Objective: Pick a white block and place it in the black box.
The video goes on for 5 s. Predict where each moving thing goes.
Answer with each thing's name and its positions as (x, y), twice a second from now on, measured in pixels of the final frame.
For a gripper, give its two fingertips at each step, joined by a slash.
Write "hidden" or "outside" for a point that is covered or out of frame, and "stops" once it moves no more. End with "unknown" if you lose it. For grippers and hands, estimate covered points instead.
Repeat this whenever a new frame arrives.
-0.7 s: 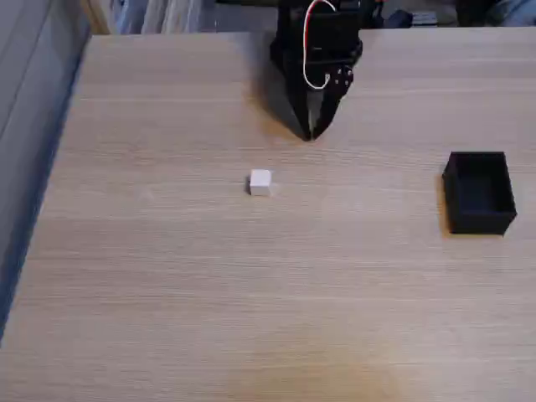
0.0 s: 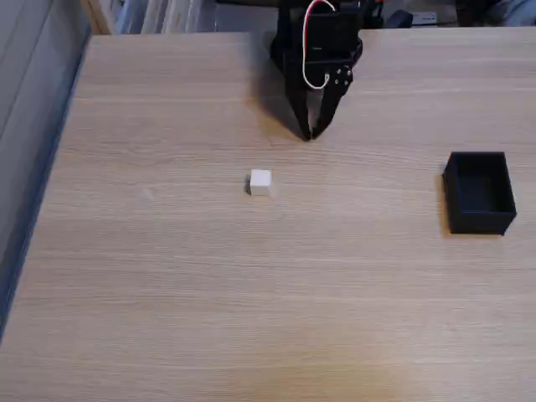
gripper: (312, 138)/(312, 138) (312, 138)/(312, 138) (312, 138)/(312, 138) (310, 136)/(310, 136) (311, 126)/(311, 126) (274, 140)/(274, 140) (259, 146)/(283, 149) (249, 158)/(288, 164) (244, 175)/(283, 182) (243, 187)/(282, 193) (243, 189)/(275, 194)

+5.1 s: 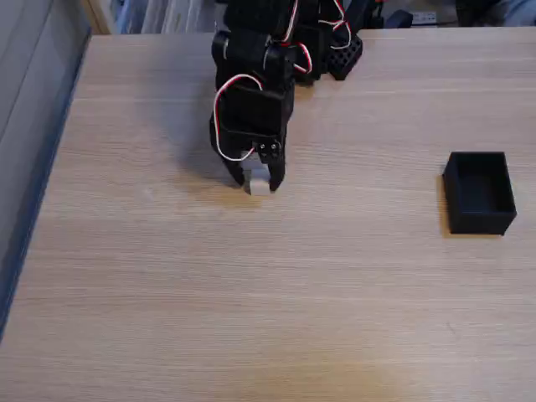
white block: (260, 183) (260, 171) (261, 160) (304, 134) (357, 105) (407, 107) (456, 130) (505, 153) (493, 193) (488, 209) (488, 209)
gripper: (244, 189)/(270, 193) (249, 185)/(263, 187) (248, 170)/(262, 171) (296, 124)/(310, 122) (336, 103)/(350, 100) (420, 108)/(433, 100) (474, 144)/(487, 136) (496, 164)/(510, 156) (490, 170)/(515, 156) (439, 157)/(439, 157) (335, 144)/(335, 144)

